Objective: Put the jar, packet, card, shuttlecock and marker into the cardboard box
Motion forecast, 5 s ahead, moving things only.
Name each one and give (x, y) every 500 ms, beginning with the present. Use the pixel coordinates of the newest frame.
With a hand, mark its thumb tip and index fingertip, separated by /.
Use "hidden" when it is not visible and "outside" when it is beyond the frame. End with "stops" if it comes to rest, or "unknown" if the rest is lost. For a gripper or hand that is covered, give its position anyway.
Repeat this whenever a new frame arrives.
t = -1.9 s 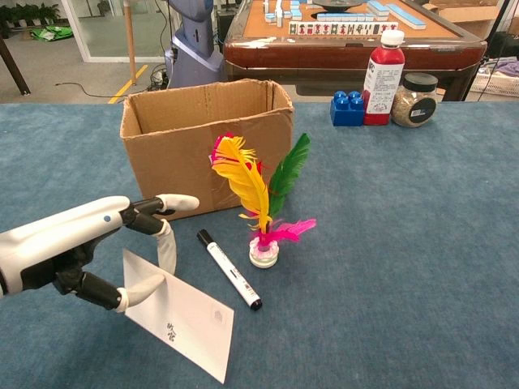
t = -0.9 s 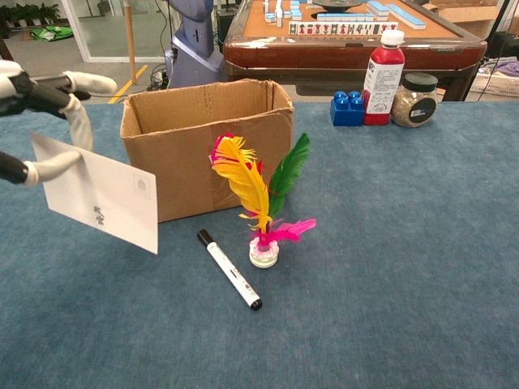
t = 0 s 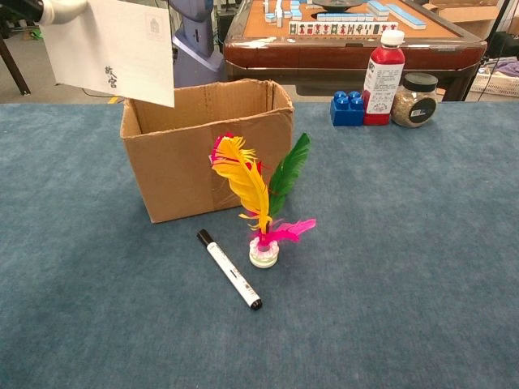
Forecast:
white card: (109, 48) (171, 45) (197, 68) (205, 133) hidden hidden hidden hidden hidden hidden hidden
five-fingered robot hand: (84, 2)/(91, 2) (155, 4)/(161, 3) (186, 35)/(191, 34) (190, 56)/(198, 36) (182, 68)/(178, 5) (133, 78)/(160, 12) (137, 144)/(184, 66) (175, 182)/(223, 106) (162, 192)/(202, 121) (150, 194)/(178, 134) (182, 199)/(202, 145)

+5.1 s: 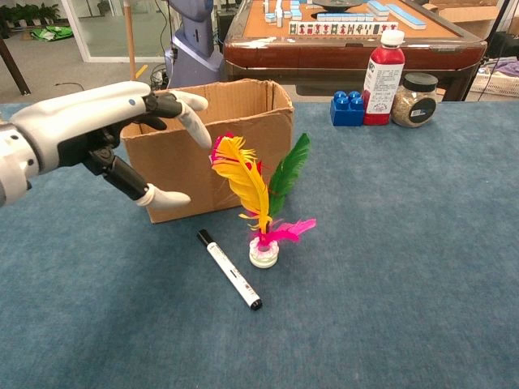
five-fingered robot hand: (189, 199)/(208, 147) (215, 196)/(227, 145) (222, 176)/(235, 127) (221, 167)/(234, 116) (201, 185)/(216, 129) (198, 203)/(211, 153) (217, 204)/(222, 160) (235, 193)/(232, 156) (230, 182)/(230, 160) (251, 166)/(234, 163) (244, 182)/(241, 164)

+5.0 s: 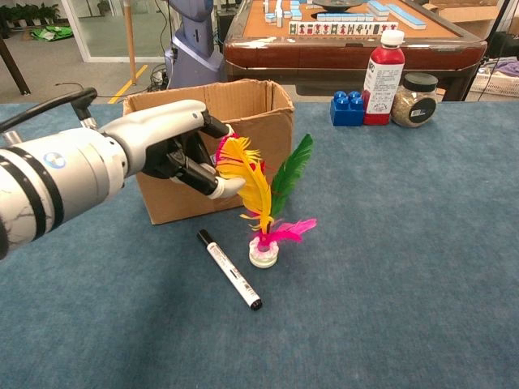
colourful feather shuttlecock: (264, 199) (262, 199) (259, 196) (252, 190) (254, 182) (244, 121) (217, 51) (198, 17) (203, 64) (231, 130) (232, 132)
five-fingered robot hand: (244, 182)/(241, 164) (246, 180)/(245, 163) (246, 180)/(242, 166) (246, 178)/(239, 167) (250, 171)/(241, 161) (238, 102)/(230, 88) outside outside outside (176, 51)/(201, 0) (169, 81)/(200, 13)

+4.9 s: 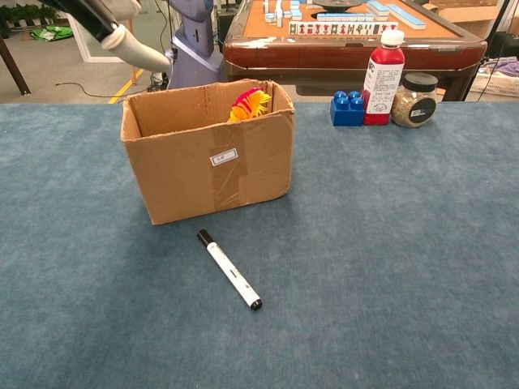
white marker with black cap: (230, 269) (230, 269) (230, 269) (230, 269) (230, 269) (230, 269) (230, 269) (230, 270) (231, 272) (228, 275) (223, 278)
five-fingered robot hand: (169, 66)/(195, 0) (169, 144)/(223, 65) (167, 213)/(227, 142) (186, 260)/(227, 215) (207, 275)/(247, 239) (216, 273)/(247, 245) (219, 272)/(240, 250) (215, 281)/(235, 260) (218, 287)/(239, 269) (220, 292)/(239, 276) (220, 292)/(230, 279)

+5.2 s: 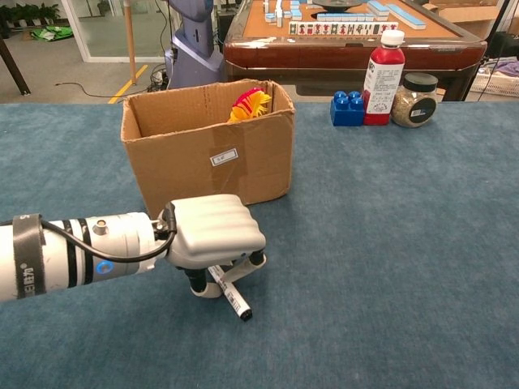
white marker with black cap: (221, 279) (229, 275) (228, 278) (223, 283) (210, 277) (196, 266) (186, 253) (165, 230) (119, 202) (100, 150) (119, 95)
five-fingered robot hand: (220, 292)/(225, 280) (223, 293)/(244, 279) (224, 295)/(243, 283) (219, 295)/(231, 286) (206, 291)/(215, 279) (194, 284)/(201, 269) (186, 270)/(189, 253) (172, 244)/(169, 225) (131, 217)/(122, 195) (114, 167)/(102, 140) (129, 115)/(118, 85)

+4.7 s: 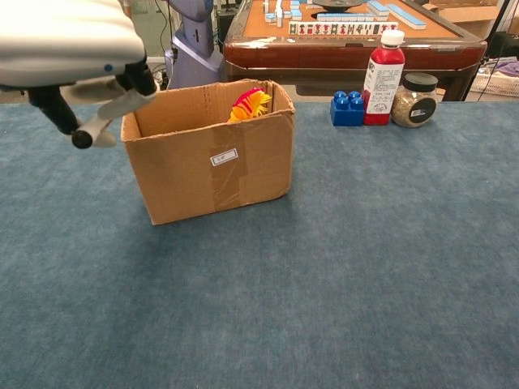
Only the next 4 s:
white marker with black cap: (100, 123) (131, 76) (177, 72) (179, 88) hidden hidden hidden hidden hidden
five-fingered robot hand: (114, 142)/(101, 113) (139, 96)/(130, 66) (191, 92)/(175, 65) (183, 97)/(219, 49) (157, 102)/(206, 34) (59, 107)/(97, 56) (0, 109)/(31, 70) outside outside

